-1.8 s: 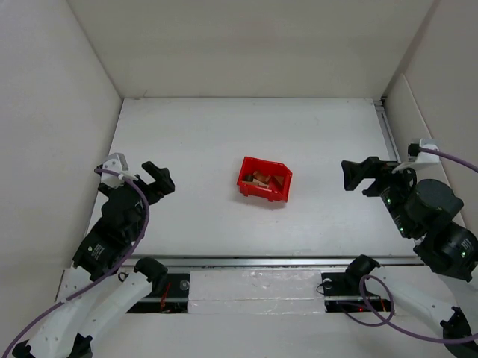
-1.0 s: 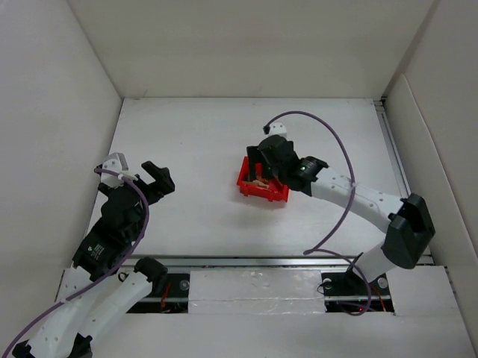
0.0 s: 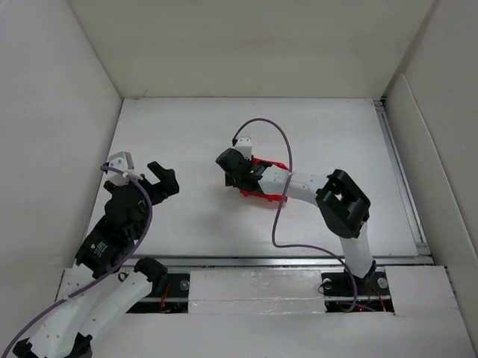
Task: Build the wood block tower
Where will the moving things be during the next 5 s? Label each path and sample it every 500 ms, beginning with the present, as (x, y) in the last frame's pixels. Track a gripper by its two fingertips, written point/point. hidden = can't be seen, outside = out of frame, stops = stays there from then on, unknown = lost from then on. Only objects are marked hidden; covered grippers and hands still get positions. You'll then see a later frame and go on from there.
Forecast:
red plastic bin: (264, 179) (251, 176) (213, 174) (183, 176) (186, 174) (191, 178) (203, 181) (203, 176) (199, 169) (203, 169) (208, 169)
long reddish-brown block: hidden hidden hidden hidden hidden (218, 185) (222, 191) (227, 191) (233, 189) (233, 193) (232, 198)
long light wood block: hidden hidden hidden hidden hidden (212, 190) (214, 201) (218, 203) stops
short orange-brown block: hidden hidden hidden hidden hidden hidden hidden hidden (223, 180) (215, 182) (208, 184)
robot's left gripper: (143, 180)/(172, 170) (143, 180)/(172, 170) (131, 184)/(159, 171) (128, 186)/(156, 172) (130, 186)/(158, 171) stops
robot's right gripper: (232, 176)/(244, 176) (230, 180)/(233, 180) (193, 176)/(196, 175) (168, 173)/(170, 174) (176, 166)/(176, 166) (191, 166)/(191, 167) (201, 168)/(201, 169) (215, 164)/(215, 165) (197, 156)/(196, 158) (223, 139)/(223, 140) (210, 165)/(211, 165)

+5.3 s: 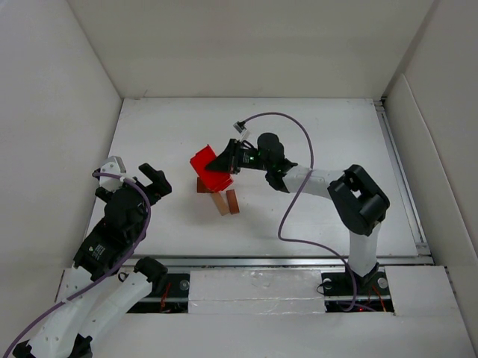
red plastic bin: (211, 169) (207, 171) (206, 185) (199, 170) (195, 171) (200, 135) (246, 138) (293, 153) (308, 140) (320, 121) (326, 116)
short orange-brown block: (202, 185) (202, 185) hidden (213, 183) stops
robot's right gripper: (205, 168)/(205, 168) (201, 168)/(201, 169) (204, 173)/(204, 174) (199, 154)/(199, 156) (194, 160)/(193, 161) (191, 133)/(193, 133) (229, 151)/(232, 150) (272, 152)/(274, 152) (288, 111)/(290, 111) (306, 111)/(308, 110) (306, 118)/(326, 115)

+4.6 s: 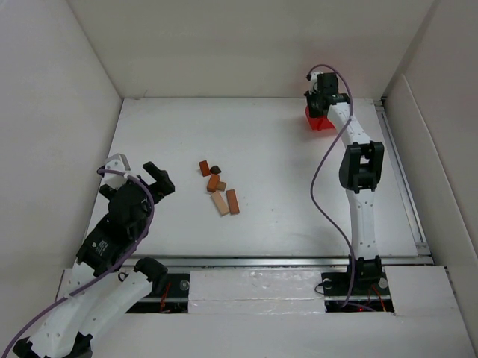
red plastic bin: (323, 116) (327, 116) (331, 116) stops
long reddish-brown block: (232, 201) (232, 201) (232, 201) (232, 201) (233, 201) (234, 200) (241, 193) (266, 166) (283, 155) (291, 154) (289, 156)
robot's left gripper: (136, 184)/(165, 171) (138, 184)/(166, 171) (141, 183)/(170, 171) (143, 183)/(173, 171) (144, 182)/(174, 171) stops
robot's right gripper: (311, 114)/(313, 114) (302, 119)/(323, 116) (262, 118)/(289, 110) (240, 164)/(261, 156) (229, 195)/(242, 188) (229, 202)/(239, 196) (241, 191)/(248, 187) (266, 162)/(272, 157) (289, 151)/(293, 146) (288, 154)/(291, 150) (279, 150)/(292, 136)

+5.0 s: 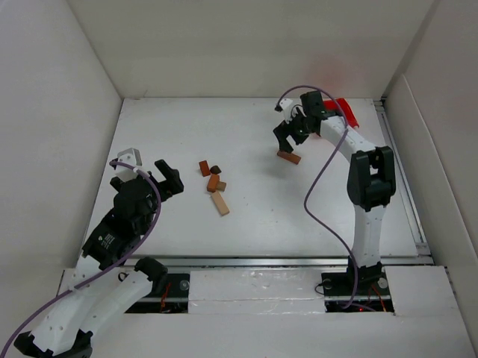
long light wood block: (220, 204) (220, 204) (220, 204) (220, 204) (238, 174) (257, 143) (286, 143) (288, 150) stops
robot's right gripper: (279, 150)/(292, 136) (223, 169)/(238, 154) (205, 196)/(223, 181) (214, 205)/(226, 196) (216, 207)/(222, 203) (244, 157)/(249, 151) (282, 147)/(286, 141) (286, 156)/(289, 150) stops

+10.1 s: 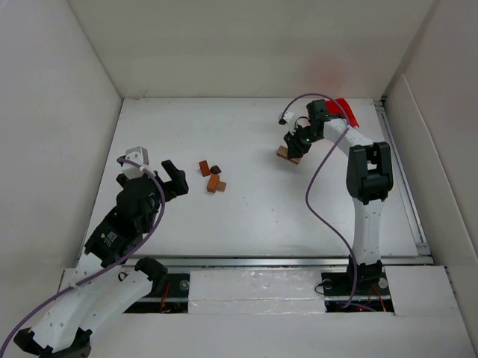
robot's right gripper: (288, 158)/(291, 153) (285, 164)/(293, 149) (278, 134)/(297, 118) (284, 138)/(299, 124) (290, 164)/(303, 152) (293, 165)/(303, 156) (293, 165)/(301, 158) (294, 164)/(300, 159) (293, 165)/(301, 158) (290, 164)/(304, 150) (225, 159)/(244, 139)

